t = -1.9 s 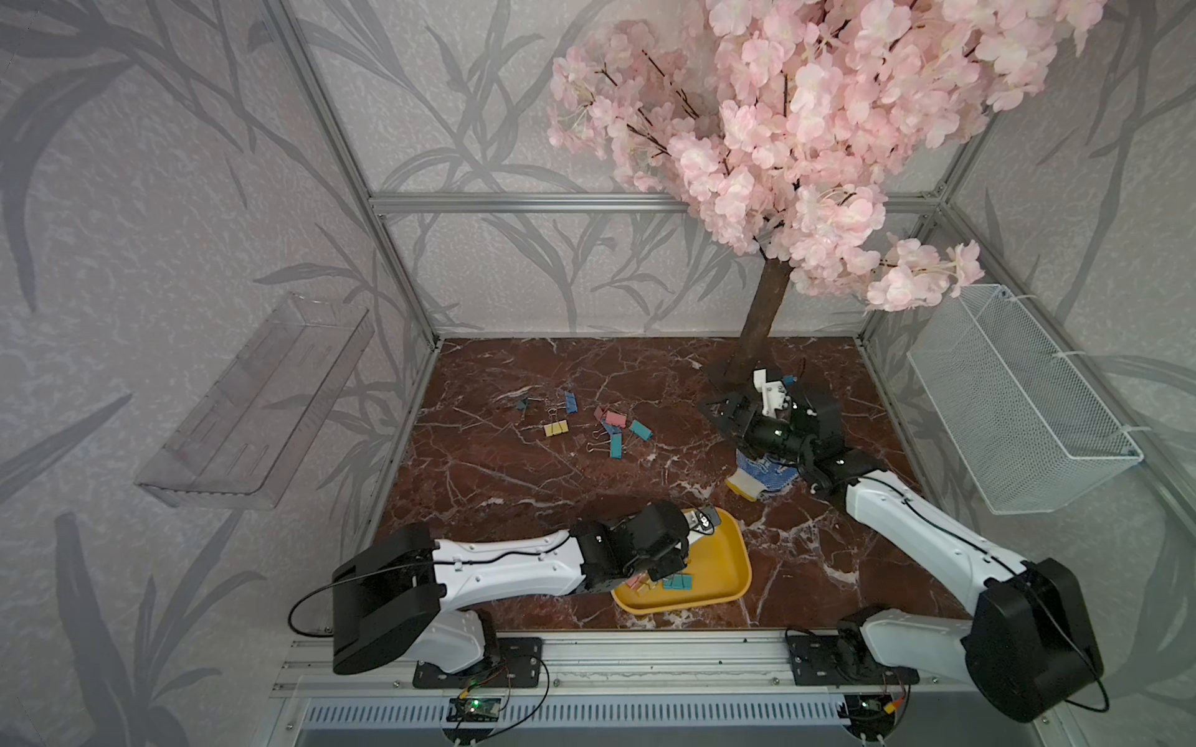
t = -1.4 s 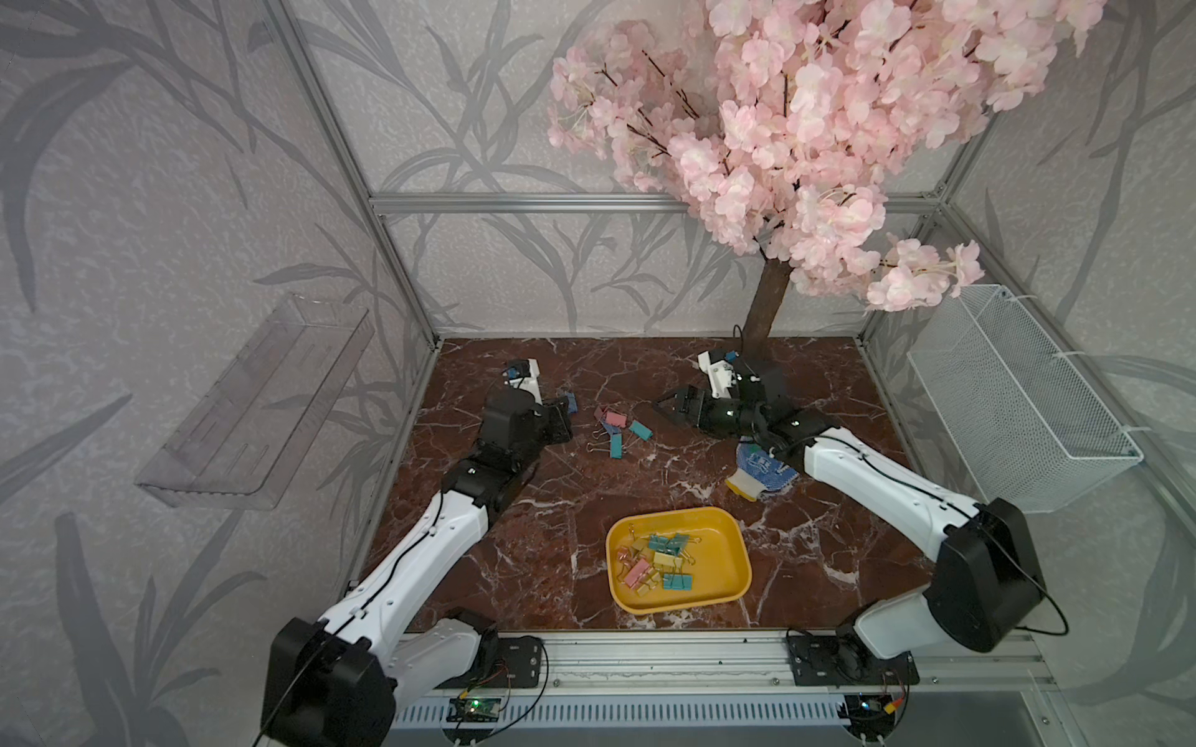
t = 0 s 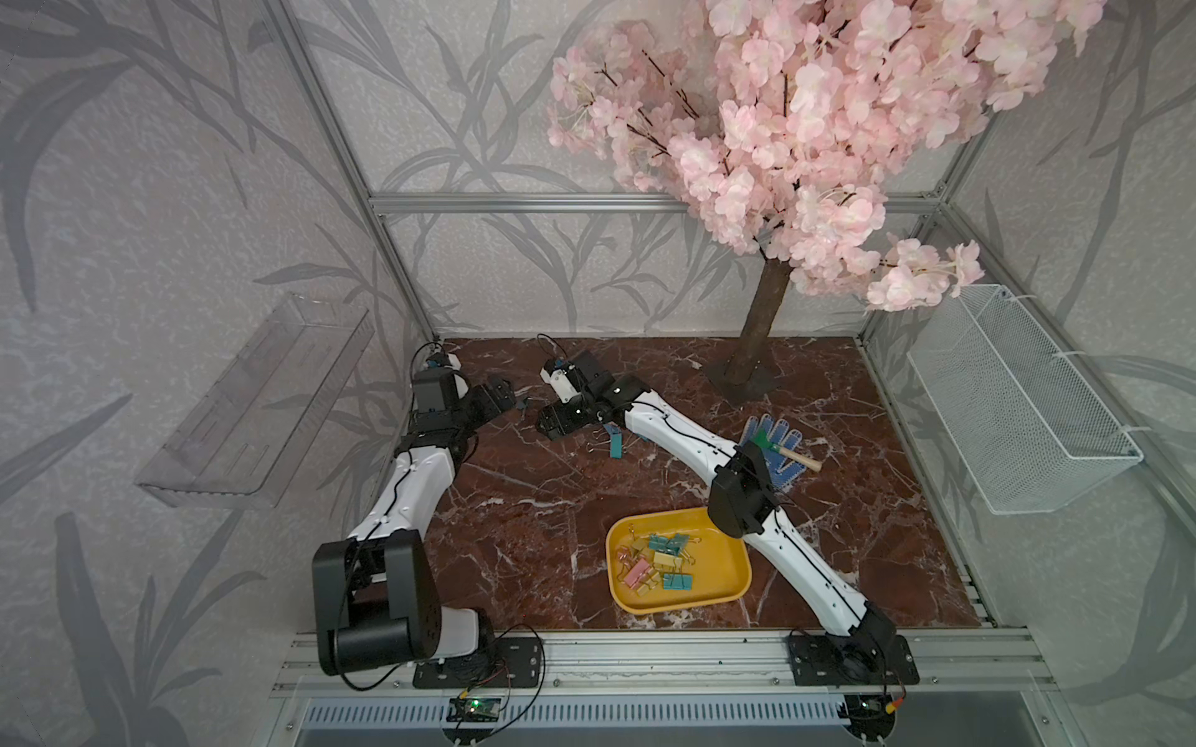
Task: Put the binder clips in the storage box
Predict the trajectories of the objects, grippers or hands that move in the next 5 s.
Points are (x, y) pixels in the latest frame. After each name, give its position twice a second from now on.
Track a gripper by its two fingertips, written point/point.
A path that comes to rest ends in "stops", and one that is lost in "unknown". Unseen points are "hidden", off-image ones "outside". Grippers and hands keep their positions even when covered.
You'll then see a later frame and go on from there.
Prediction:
yellow binder clip: hidden hidden (555, 428) (553, 434) (558, 437) (628, 437) (704, 508) (710, 556) (714, 585) stops
robot's left gripper: (474, 404)/(510, 382) (477, 402)/(512, 381) (478, 401)/(513, 380) (478, 401)/(513, 379) (480, 401)/(515, 380) (485, 400)/(521, 381) (495, 403)/(537, 389) (504, 420)/(546, 407) (512, 424)/(538, 419) (523, 417)/(528, 417) (526, 417)/(527, 416)
robot's right gripper: (536, 426)/(565, 412) (524, 422)/(557, 409) (526, 405)/(547, 400) (533, 415)/(543, 412) (545, 424)/(546, 424) (619, 406)/(620, 405) (697, 500)/(698, 500) (683, 558)/(699, 544) (658, 509)/(693, 481) (648, 503)/(684, 478) (675, 452)/(710, 449)

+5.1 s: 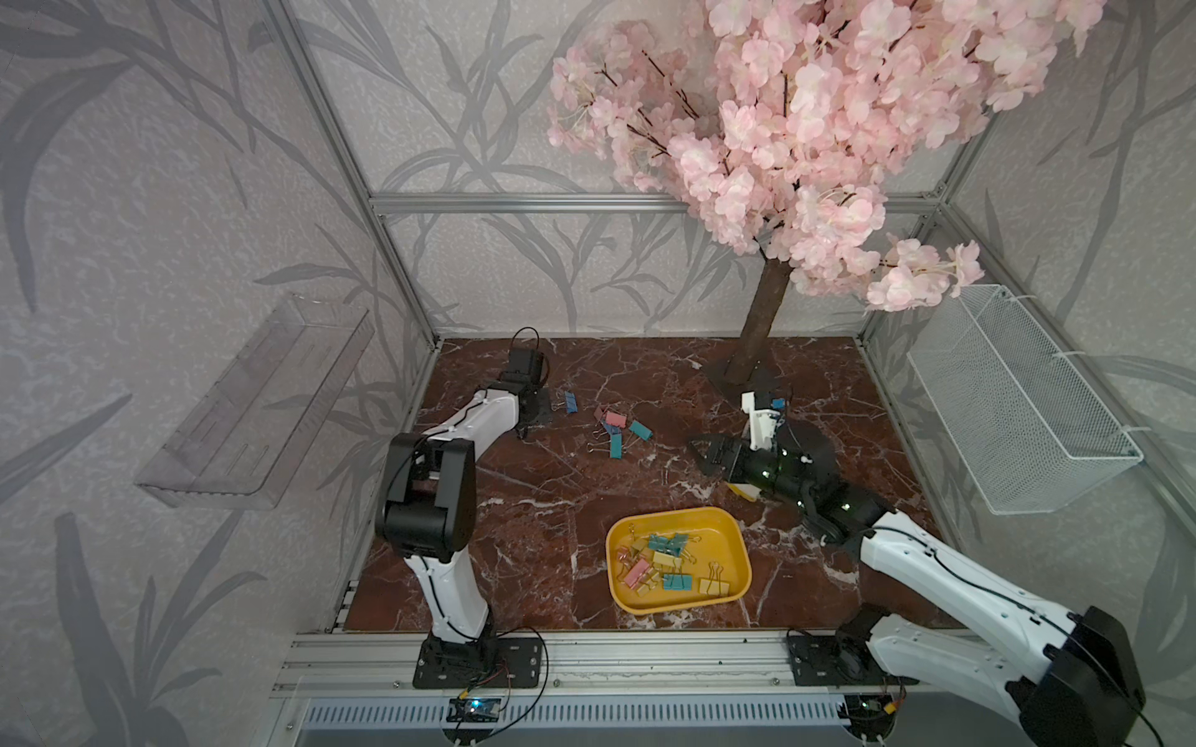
robot's left gripper: (532, 412)/(532, 412) (658, 457)/(658, 457) (669, 541)/(669, 542) (663, 537)/(671, 546) (617, 415)/(629, 417) (599, 438)/(617, 439) (609, 439)/(625, 441) (615, 440)/(630, 443) (621, 447)/(636, 451) (619, 463)/(628, 467) (610, 463)/(618, 465)
robot's right gripper: (686, 438)/(718, 443) (714, 417)/(738, 436) (727, 420)/(750, 441) (726, 423)/(748, 444) (717, 423)/(739, 440) (705, 430)/(729, 445) (704, 431)/(728, 447) stops

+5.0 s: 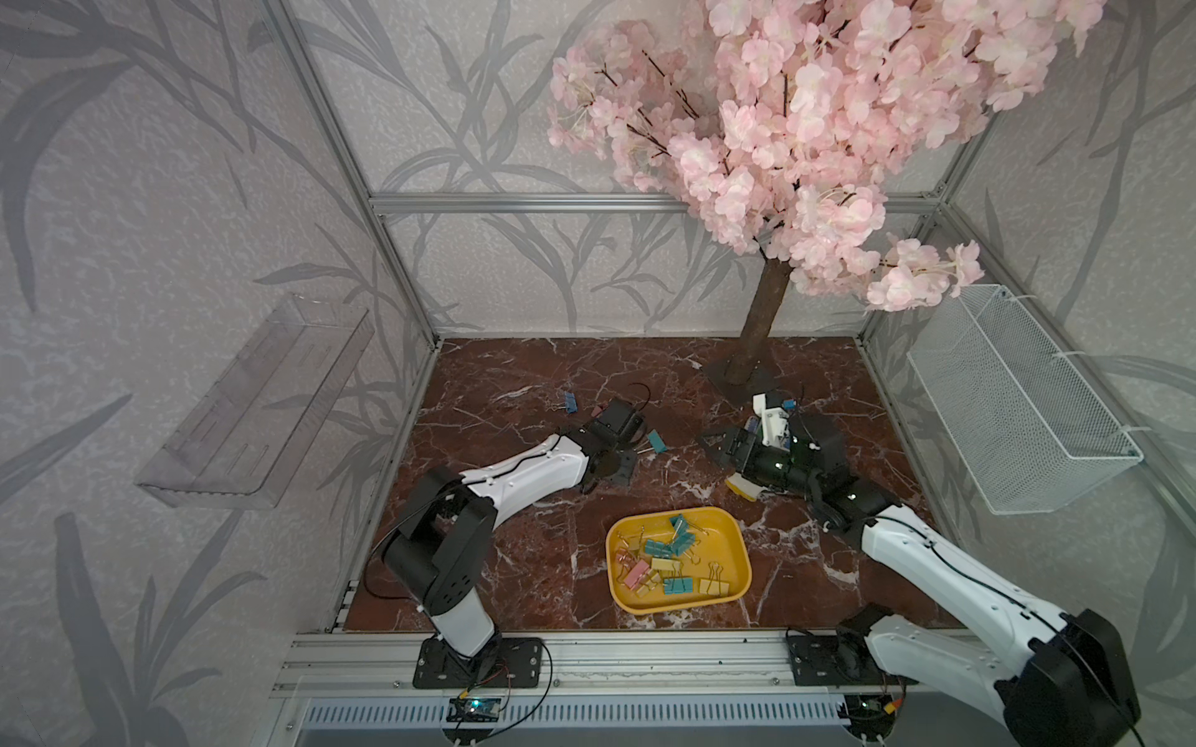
teal binder clip: hidden (482, 482) hidden hidden hidden hidden hidden hidden (697, 570) stops
robot's left gripper: (610, 463)/(618, 465) (628, 455)/(641, 459) (471, 486)/(511, 456) (467, 494)/(504, 475) (474, 486)/(496, 476) (562, 443)/(584, 440) (689, 539)/(704, 564) (690, 553)/(706, 585) (658, 443)/(686, 460) (545, 401)/(567, 391) (563, 393)/(572, 388)
robot's right gripper: (696, 436)/(722, 451) (705, 423)/(730, 441) (700, 427)/(724, 447) (703, 427)/(726, 446) (703, 427)/(726, 446) (713, 416)/(734, 435) (734, 402)/(752, 425) (735, 404)/(753, 426) (728, 408)/(746, 429) (708, 418)/(727, 436) (680, 433)/(703, 451)

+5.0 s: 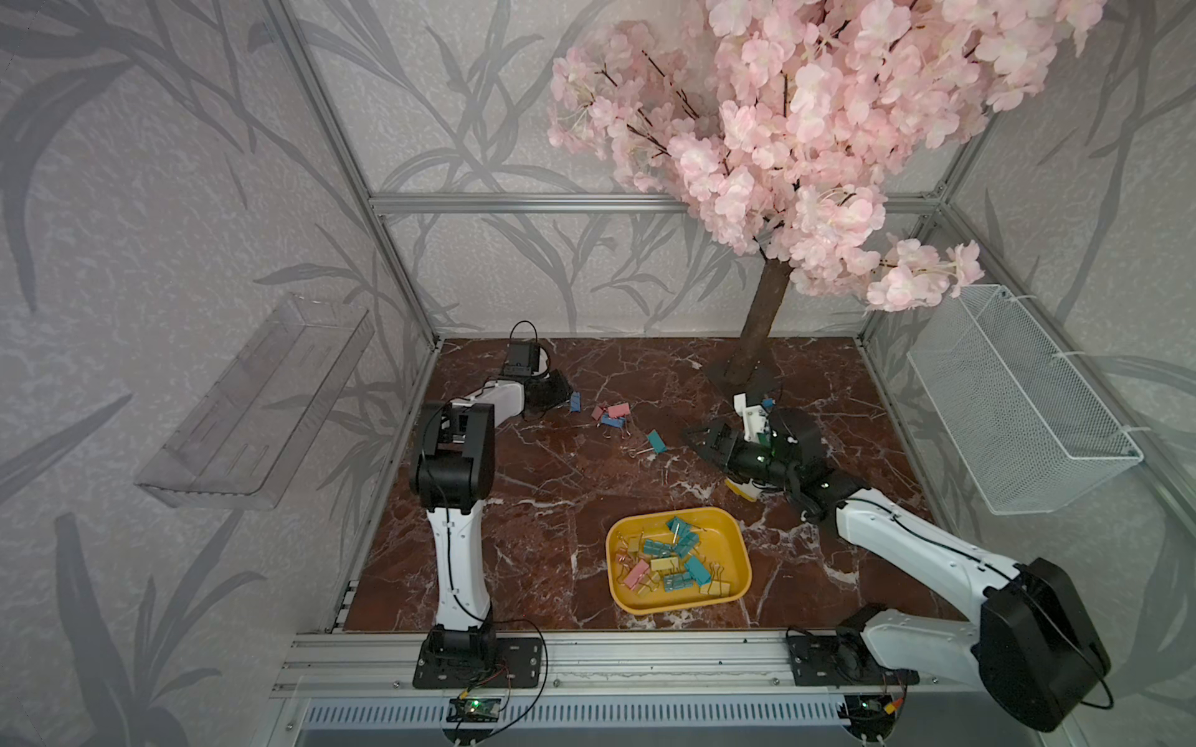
blue binder clip: (574, 402) (572, 403) (633, 418) hidden hidden (660, 542) stops
robot's left gripper: (563, 393)/(572, 388) (568, 396)/(569, 396) (624, 392)/(625, 392) (694, 510)/(694, 511) (657, 526)/(663, 533) (593, 386)/(611, 388) (546, 383)/(573, 382) (525, 383)/(568, 378) stops
robot's right gripper: (680, 433)/(703, 451) (677, 430)/(699, 447) (686, 423)/(711, 438) (725, 401)/(747, 422) (727, 408)/(748, 428) (690, 396)/(718, 408) (617, 406)/(646, 410) (600, 416)/(622, 415) (591, 411)/(619, 407) (581, 415)/(613, 402) (579, 424)/(607, 400)

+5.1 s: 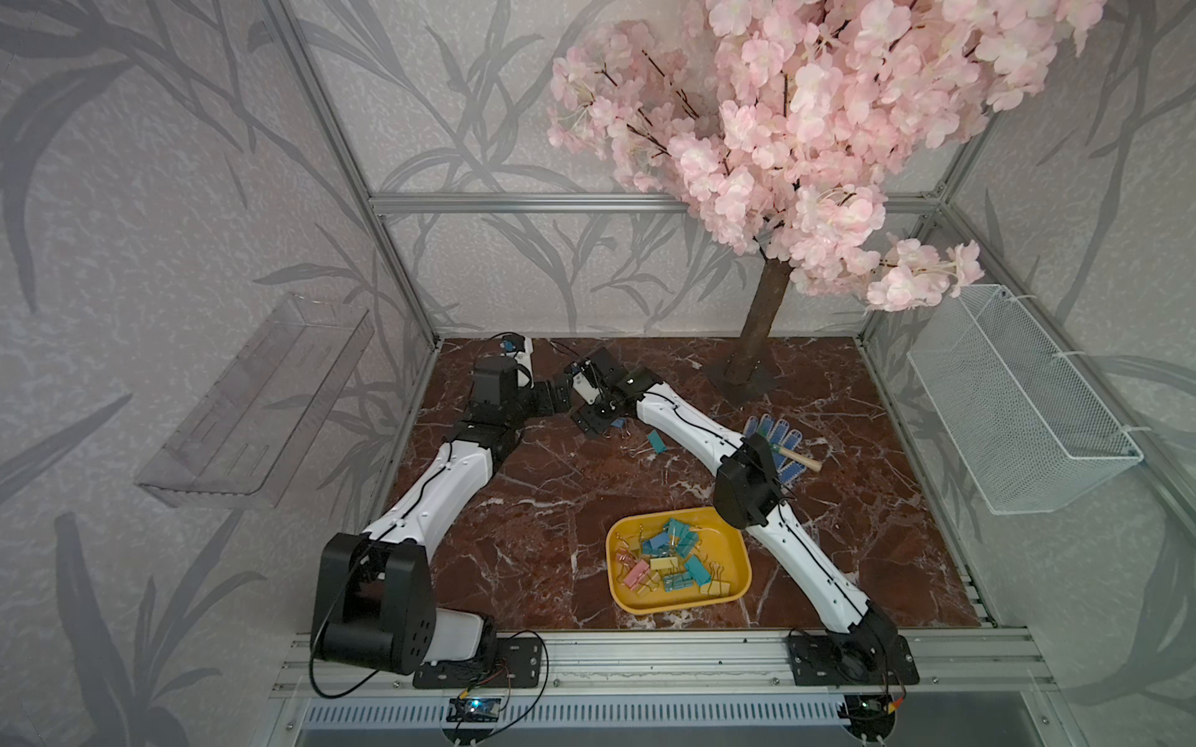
pink binder clip: hidden hidden hidden (604, 403) (647, 424) hidden (705, 558) stops
blue binder clip: (615, 422) (615, 422) (613, 423) (610, 424) (609, 424) hidden hidden (609, 424) (609, 424) (604, 441) (604, 444)
robot's left gripper: (529, 382)/(572, 379) (529, 380)/(572, 377) (525, 381)/(569, 377) (521, 378)/(564, 374) (521, 377)/(565, 374) (571, 390)/(613, 394) (598, 411)/(639, 411) (605, 398)/(640, 406) (615, 414)/(636, 421) (616, 426)/(628, 430) (633, 403)/(643, 405)
robot's right gripper: (579, 425)/(605, 401) (582, 416)/(597, 402) (584, 413)/(592, 405) (584, 396)/(592, 388) (675, 435)/(687, 428) (714, 547)/(726, 543) (692, 557)/(727, 543) (677, 529)/(717, 516) (679, 525)/(719, 514) (679, 524)/(719, 515) (714, 494)/(750, 508)

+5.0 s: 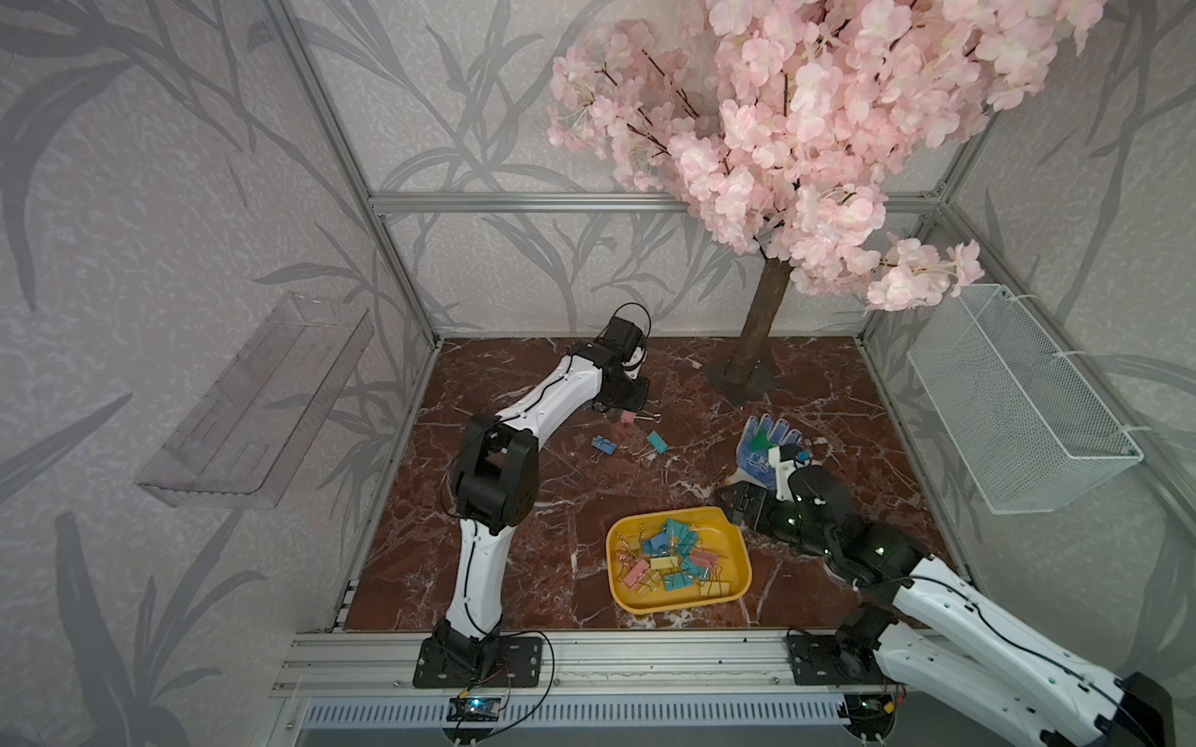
teal binder clip: (656, 441) hidden (656, 441) (656, 441) (656, 441) hidden hidden hidden hidden (718, 512) (720, 555)
pink binder clip: (628, 416) hidden (691, 558) stops
robot's left gripper: (633, 403)/(643, 405) (691, 445)/(702, 451) (689, 542)/(700, 551) (669, 492)/(690, 501) (533, 373)/(575, 369) (538, 397)/(580, 398) (539, 394)/(581, 395) (541, 394)/(582, 396) (542, 394)/(583, 396) (557, 403)/(593, 397) (579, 439)/(604, 422)
robot's right gripper: (714, 494)/(750, 508) (741, 466)/(764, 495) (735, 463)/(757, 491) (727, 449)/(753, 472) (653, 439)/(689, 438) (654, 455)/(679, 442) (647, 447)/(666, 435) (654, 447)/(663, 441) (675, 438)/(685, 432) (725, 508)/(736, 503) (705, 543)/(727, 535)

